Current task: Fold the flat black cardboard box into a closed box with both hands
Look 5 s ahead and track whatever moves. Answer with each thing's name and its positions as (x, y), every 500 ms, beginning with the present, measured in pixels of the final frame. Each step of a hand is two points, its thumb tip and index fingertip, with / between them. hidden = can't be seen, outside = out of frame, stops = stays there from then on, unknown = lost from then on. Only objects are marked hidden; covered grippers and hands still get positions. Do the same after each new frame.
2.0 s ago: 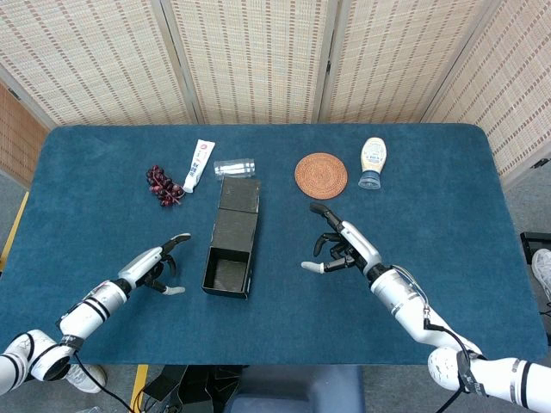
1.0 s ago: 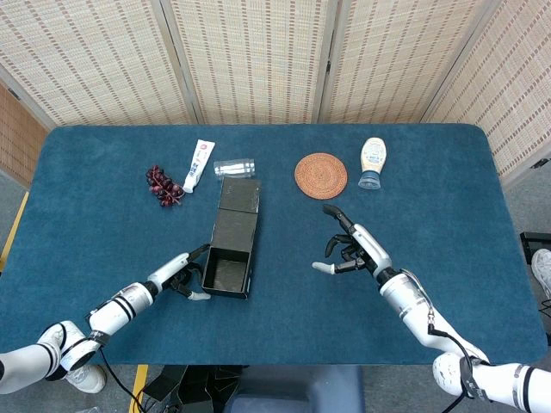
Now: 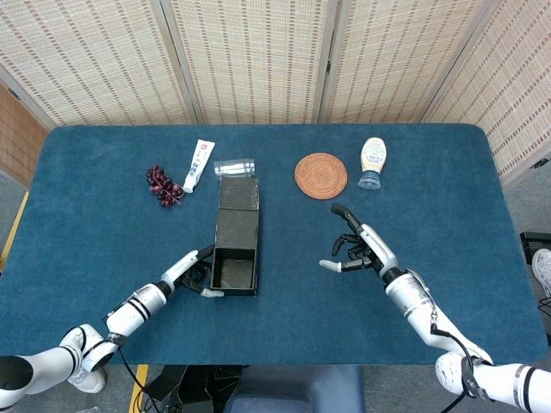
black cardboard box: (236, 238) (232, 237) (236, 241) (233, 246) (228, 273) (226, 278) (226, 279) (228, 282) (230, 283) (230, 280) (228, 277)
left robot hand: (223, 294)/(215, 246) (220, 295)/(212, 246) (221, 301)/(214, 250) (221, 301)/(214, 250) (220, 300)/(217, 249) (213, 297)/(218, 247) (210, 296)/(219, 244) (212, 295)/(220, 243) stops
right robot hand: (319, 262)/(331, 206) (306, 262)/(313, 219) (270, 254)/(275, 218) (244, 261)/(249, 220) (252, 295)/(237, 233) (254, 308)/(231, 245) (250, 311)/(226, 250) (239, 307)/(222, 250) (237, 300)/(217, 249) (242, 295)/(215, 248) (248, 291)/(216, 248)

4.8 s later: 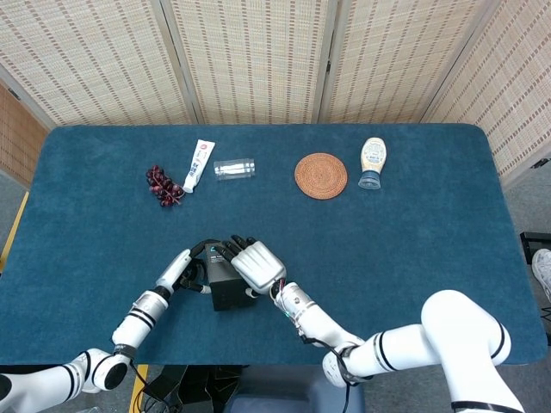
black cardboard box: (230, 276) (226, 279) (224, 282) (225, 282) (226, 282) (222, 278) (220, 273) (220, 274) (216, 268) (214, 264) (214, 261)
left robot hand: (215, 291)/(218, 241) (212, 292)/(215, 240) (208, 294)/(214, 240) (210, 296)/(215, 242) (211, 297)/(215, 244) (207, 295)/(211, 243) (201, 297)/(204, 244) (171, 305)/(181, 252) (132, 312)/(142, 259) (120, 314)/(129, 261) (116, 315)/(125, 261)
right robot hand: (246, 292)/(215, 247) (251, 290)/(218, 249) (249, 292)/(215, 253) (246, 294)/(212, 252) (242, 295)/(208, 252) (237, 294)/(205, 255) (235, 291)/(207, 255) (234, 291)/(204, 256) (229, 291)/(204, 261) (227, 290)/(204, 262) (226, 288)/(204, 262)

